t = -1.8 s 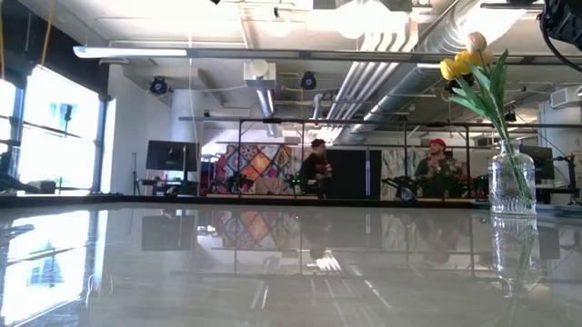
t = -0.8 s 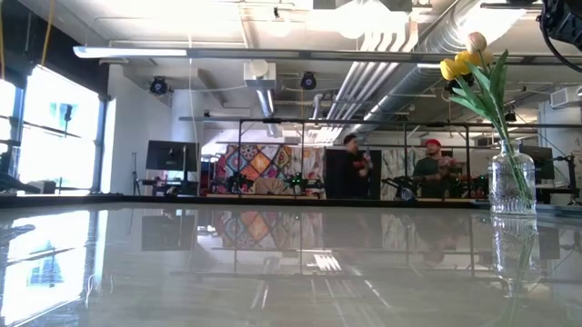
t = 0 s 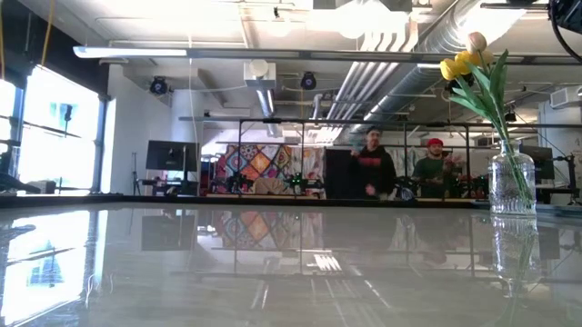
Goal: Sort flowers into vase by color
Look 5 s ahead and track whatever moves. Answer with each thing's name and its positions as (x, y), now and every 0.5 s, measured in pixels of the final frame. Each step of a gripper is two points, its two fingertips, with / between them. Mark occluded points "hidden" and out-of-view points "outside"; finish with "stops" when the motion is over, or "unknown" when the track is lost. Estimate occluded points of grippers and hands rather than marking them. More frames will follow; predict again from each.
robot's left gripper: outside outside outside outside outside outside (298, 0)/outside outside outside outside outside

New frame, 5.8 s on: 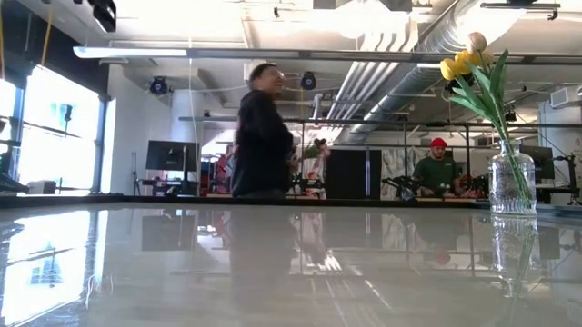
robot's left gripper: outside (156, 8)/(156, 8) (158, 20)/(158, 20) (152, 40)/(152, 40) (154, 61)/(154, 61) (156, 81)/(156, 81) stops
robot's right gripper: outside outside outside (440, 18)/(440, 18) (449, 50)/(449, 50) (446, 79)/(446, 79) (445, 81)/(445, 81) (442, 86)/(442, 86) stops

